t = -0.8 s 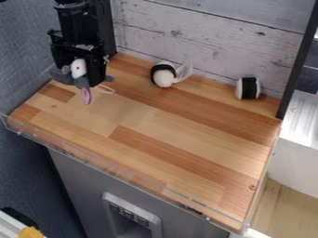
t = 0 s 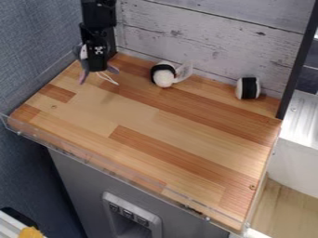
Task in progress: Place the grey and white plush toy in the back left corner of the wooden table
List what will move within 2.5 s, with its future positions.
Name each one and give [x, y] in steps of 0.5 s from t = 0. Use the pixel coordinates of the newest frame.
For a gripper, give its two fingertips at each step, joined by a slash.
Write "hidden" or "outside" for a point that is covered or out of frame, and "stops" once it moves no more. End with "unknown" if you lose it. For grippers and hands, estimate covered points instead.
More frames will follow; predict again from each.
grey and white plush toy: [94, 58] [97, 50] [95, 51] [91, 59] [88, 67] [85, 73]
black robot gripper: [94, 57]/[98, 70] [100, 51]/[95, 62] [97, 51]/[95, 63] [92, 58]/[91, 70] [90, 66]/[86, 77] [88, 72]/[82, 83]

